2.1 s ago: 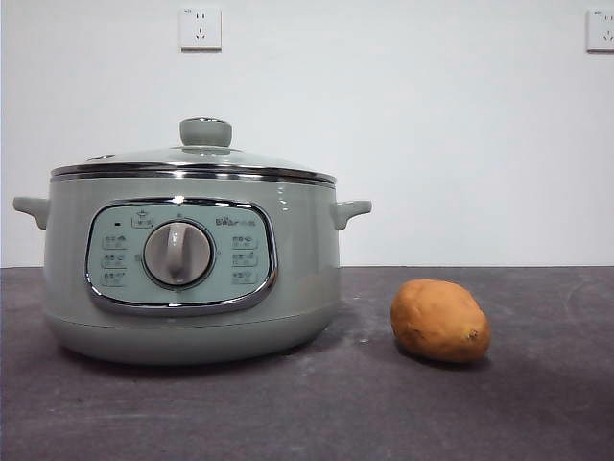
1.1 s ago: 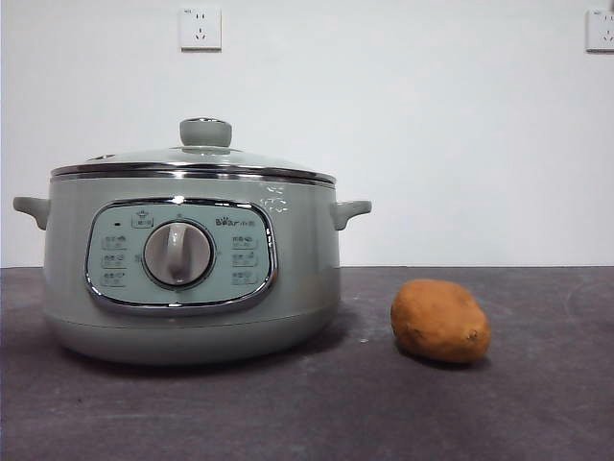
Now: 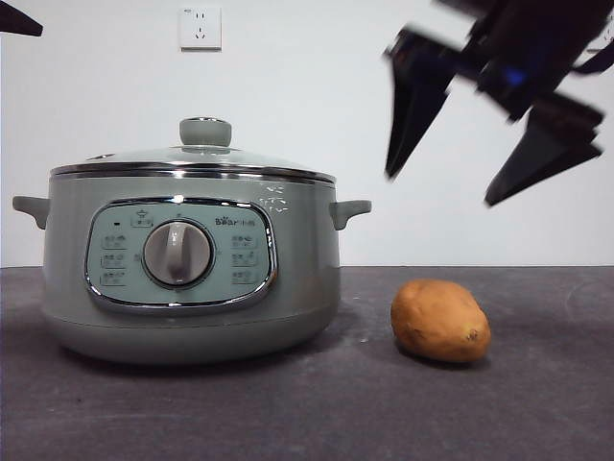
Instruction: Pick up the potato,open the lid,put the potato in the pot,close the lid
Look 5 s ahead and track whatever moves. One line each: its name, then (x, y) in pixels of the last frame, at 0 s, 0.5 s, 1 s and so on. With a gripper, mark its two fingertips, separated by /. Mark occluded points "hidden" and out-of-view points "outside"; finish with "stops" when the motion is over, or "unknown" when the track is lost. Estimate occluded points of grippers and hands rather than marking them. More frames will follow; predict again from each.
potato: (440, 321) (441, 320) (482, 263) (515, 153) (522, 152) (484, 120) (345, 8) hidden hidden hidden hidden
glass pot lid: (194, 158) (194, 158) (194, 158) (194, 158) (193, 157) (192, 156) hidden hidden hidden hidden (150, 56)
left gripper: (41, 32)/(41, 0) (44, 31)/(44, 0) (47, 35)/(49, 1) (139, 73)/(187, 43) (183, 144)/(242, 138) (184, 143)/(234, 140) outside outside outside outside (146, 22)/(200, 27)
right gripper: (390, 177)/(487, 203) (391, 337)/(489, 339) (426, 282)/(520, 267) (453, 171)/(559, 163) (459, 171)/(567, 163) (426, 133)/(526, 132) (305, 3)/(375, 26) (187, 171)/(260, 182) (179, 186)/(254, 196) (207, 91)/(285, 110) outside

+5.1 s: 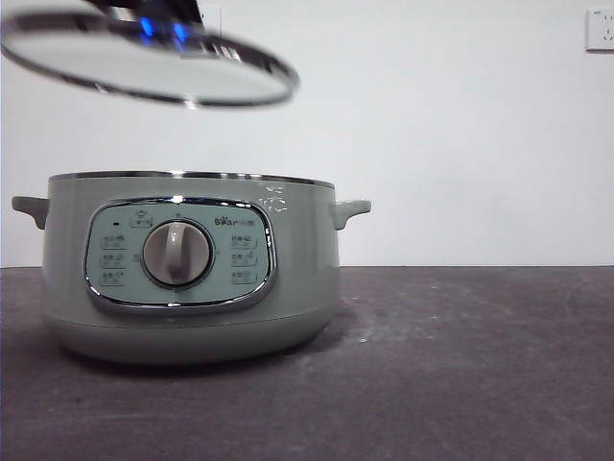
glass pot lid: (150, 56) (190, 141) (201, 154) (198, 156) stops
left gripper: (146, 22)/(200, 27) (183, 120)/(234, 123) (192, 138)/(242, 139) (189, 143)/(238, 143) (185, 145)/(234, 146) (181, 141)/(237, 139) (176, 60)/(240, 43) (147, 32)/(184, 17) (112, 46)/(121, 38) (93, 75)/(102, 66) outside
right gripper: outside outside outside outside outside outside outside outside (484, 51)/(492, 61) (487, 62)/(498, 72) (487, 62)/(498, 72)

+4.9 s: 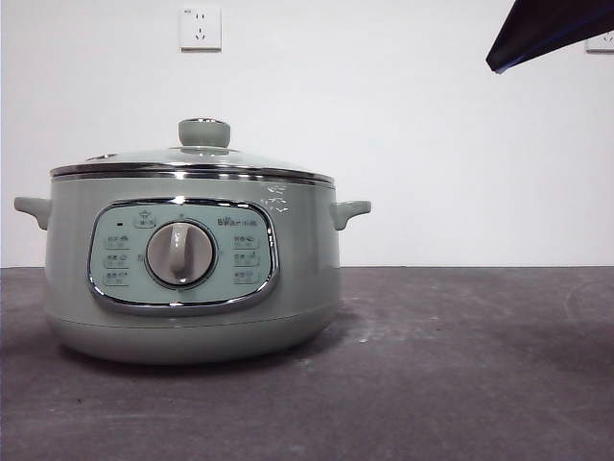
right gripper: (487, 62)/(498, 72) (487, 62)/(498, 72) (493, 57)/(503, 67) (535, 13)/(542, 24) outside outside outside outside outside outside outside

